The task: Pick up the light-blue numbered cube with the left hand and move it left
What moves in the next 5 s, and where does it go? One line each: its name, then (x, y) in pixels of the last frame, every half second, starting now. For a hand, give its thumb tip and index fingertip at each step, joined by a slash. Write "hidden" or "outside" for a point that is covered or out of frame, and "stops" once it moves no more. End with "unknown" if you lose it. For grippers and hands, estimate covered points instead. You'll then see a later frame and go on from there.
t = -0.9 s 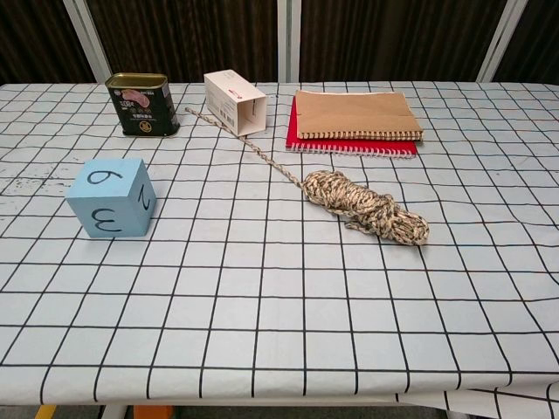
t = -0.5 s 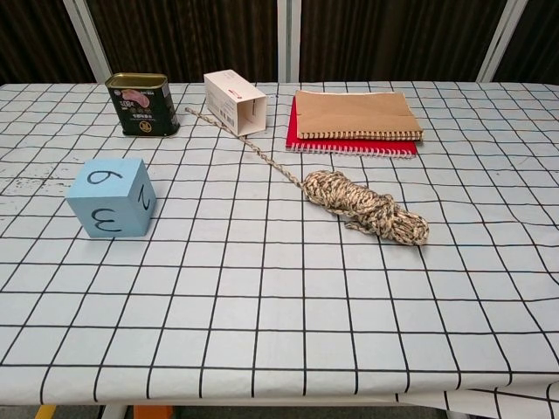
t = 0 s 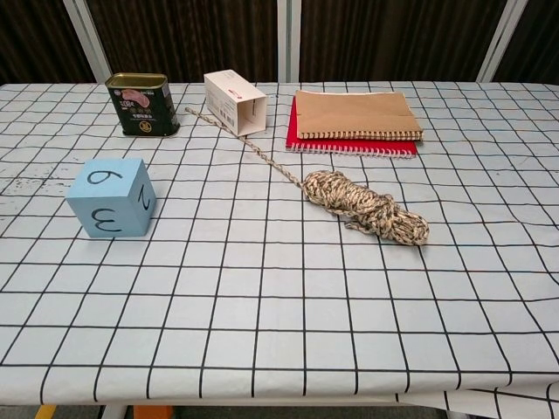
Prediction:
light-blue numbered cube: (113, 197) (113, 197) (113, 197) (113, 196) (119, 192) (128, 187) (128, 187) (124, 185) (125, 186) (124, 184) (117, 179)
five-fingered robot hand: outside (0, 258)/(37, 237) (26, 247)/(91, 226) (46, 231)/(121, 213) (62, 211)/(133, 199) (82, 190)/(148, 184) (108, 178)/(168, 179) (101, 160)/(153, 167) (111, 180)/(170, 190) (104, 181)/(161, 192) (94, 166)/(146, 178)

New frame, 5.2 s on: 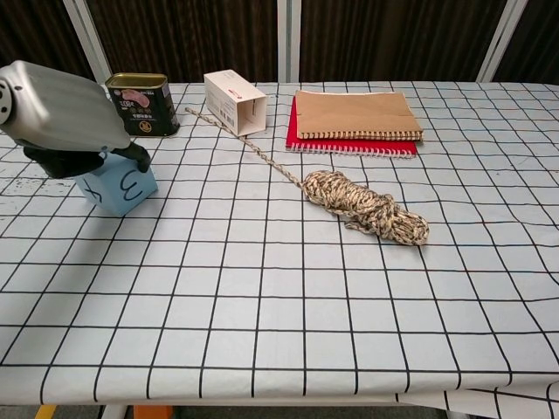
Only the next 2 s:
light-blue numbered cube: (114, 175) (97, 164) (78, 164) (65, 165) (63, 167)
five-fingered robot hand: (93, 159)/(142, 171) (84, 129)/(125, 143) (57, 121)/(93, 133) (34, 107)/(65, 124) (31, 86)/(73, 102)

